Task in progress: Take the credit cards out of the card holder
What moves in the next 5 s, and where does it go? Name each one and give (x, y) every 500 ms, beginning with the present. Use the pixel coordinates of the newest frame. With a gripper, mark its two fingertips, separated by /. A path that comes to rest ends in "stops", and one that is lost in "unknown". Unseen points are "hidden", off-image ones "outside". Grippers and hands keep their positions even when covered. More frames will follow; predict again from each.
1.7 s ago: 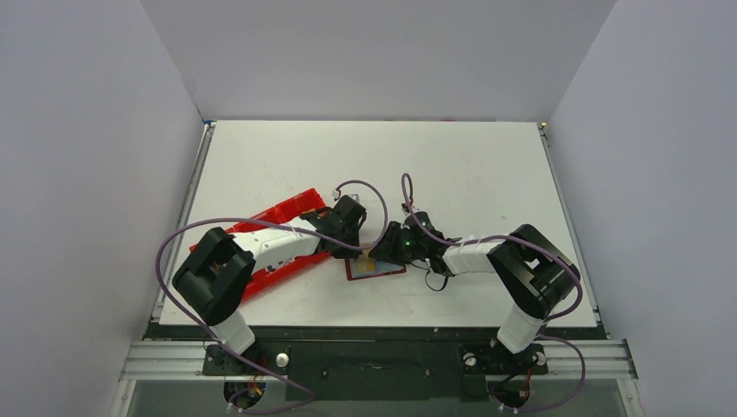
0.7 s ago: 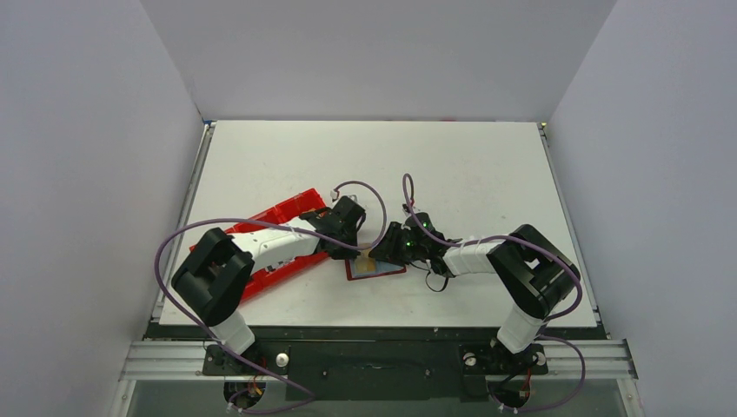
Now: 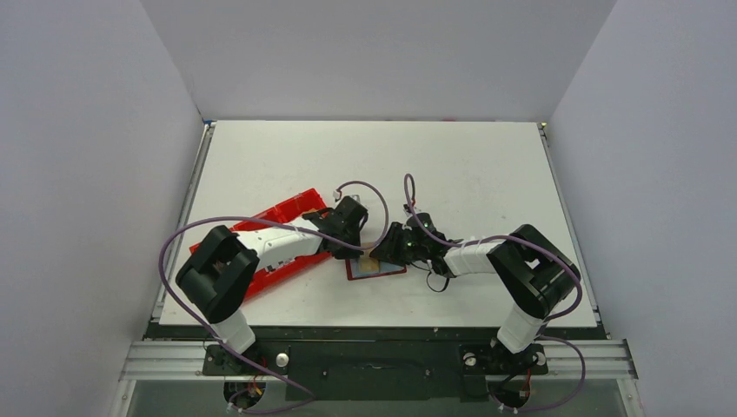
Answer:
robot's right gripper: (371, 255)/(375, 256) (377, 254)/(380, 256) (379, 255)/(380, 256) (379, 254)/(380, 255) (381, 254)/(381, 254) (384, 254)/(384, 254) (386, 254)/(386, 255) (386, 251)/(386, 252) (385, 253)/(385, 253) (387, 253)/(387, 253) (394, 253)/(394, 253)

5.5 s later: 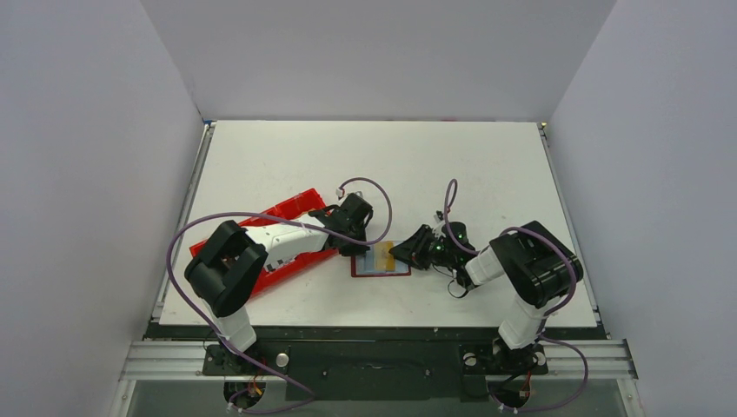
gold credit card: (385, 256) (381, 256) (387, 256) (396, 256) (399, 248) (396, 230) (384, 211) (375, 209) (368, 212) (341, 217) (315, 224)
robot's left gripper: (364, 253)/(364, 253) (365, 254)/(365, 254) (365, 254)/(365, 254) (365, 253)/(365, 253) (366, 250)/(368, 250) (362, 231)/(375, 229) (355, 215)/(365, 211) (369, 211)/(372, 209) (370, 212)/(370, 212) (327, 219)/(327, 219) (311, 224)/(311, 224)
robot's right gripper: (390, 252)/(392, 254) (386, 254)/(387, 255) (392, 253)/(392, 253) (404, 252)/(404, 252) (405, 244)/(405, 244) (403, 230)/(403, 230) (392, 208)/(392, 208) (381, 205)/(381, 205) (376, 201)/(383, 211) (391, 208)/(408, 218) (395, 212)/(413, 220)

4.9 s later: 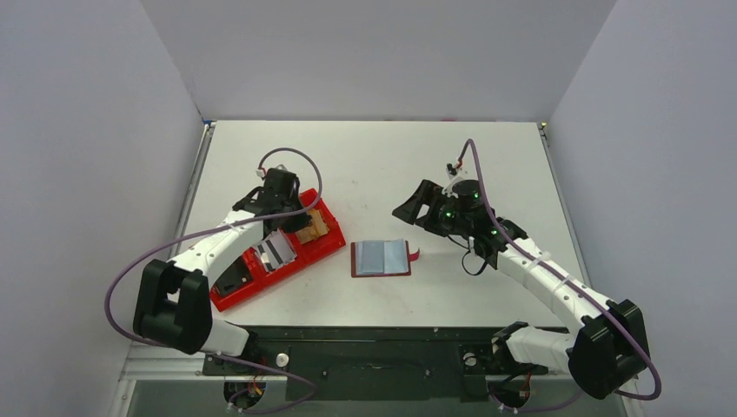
robot's left gripper: (311, 223)/(311, 223) (312, 223)/(315, 221) (304, 218)/(315, 212) (301, 214)/(318, 208) (318, 221)/(337, 217) (319, 222)/(339, 218) (320, 223)/(340, 219) (326, 233)/(345, 229) (349, 249)/(359, 247) (355, 257)/(365, 256) (356, 260)/(365, 259)
robot's right gripper: (394, 212)/(413, 220) (396, 213)/(414, 221) (395, 217)/(414, 224) (383, 227)/(405, 232) (367, 248)/(389, 250) (364, 256)/(381, 257) (372, 257)/(375, 257) stops

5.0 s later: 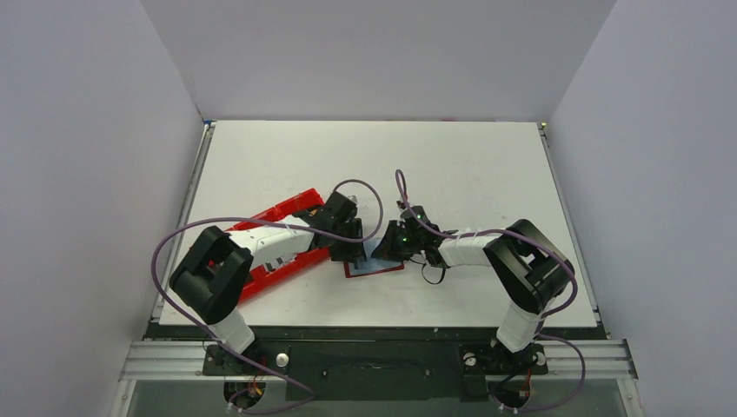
robot's left gripper: (356, 260)/(365, 259) (357, 261)/(364, 260) (358, 261)/(365, 261) (367, 263)/(375, 262) (370, 263)/(370, 263) (371, 261)/(371, 261) (382, 254)/(386, 254) (386, 250)/(401, 250) (392, 249)/(409, 249) (380, 235)/(397, 234) (329, 236)/(348, 232)
robot's right gripper: (373, 255)/(373, 255) (373, 256)/(373, 256) (373, 255)/(373, 255) (373, 255)/(373, 255) (373, 255)/(373, 255) (379, 248)/(388, 251) (395, 239)/(405, 243) (405, 241)/(415, 245) (412, 239)/(422, 243) (408, 241)/(419, 245) (363, 244)/(377, 244)

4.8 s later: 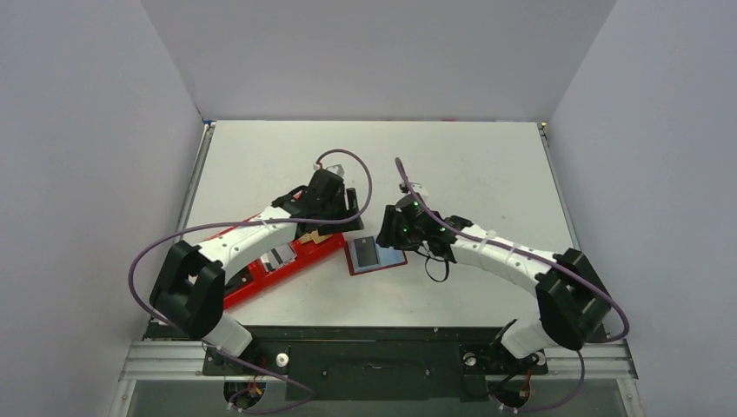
robot's left gripper: (344, 229)/(362, 226) (324, 238)/(342, 234) (324, 242)/(342, 237) (325, 244)/(343, 240) (331, 254)/(349, 250) (343, 258)/(351, 257) (356, 256)/(357, 256) (363, 255)/(364, 255) stops
robot's right gripper: (379, 240)/(390, 242) (359, 248)/(376, 247) (357, 252)/(376, 250) (358, 254)/(372, 252) (366, 260)/(379, 259) (379, 252)/(390, 254) (378, 245)/(382, 246) (378, 249)/(380, 250) stops

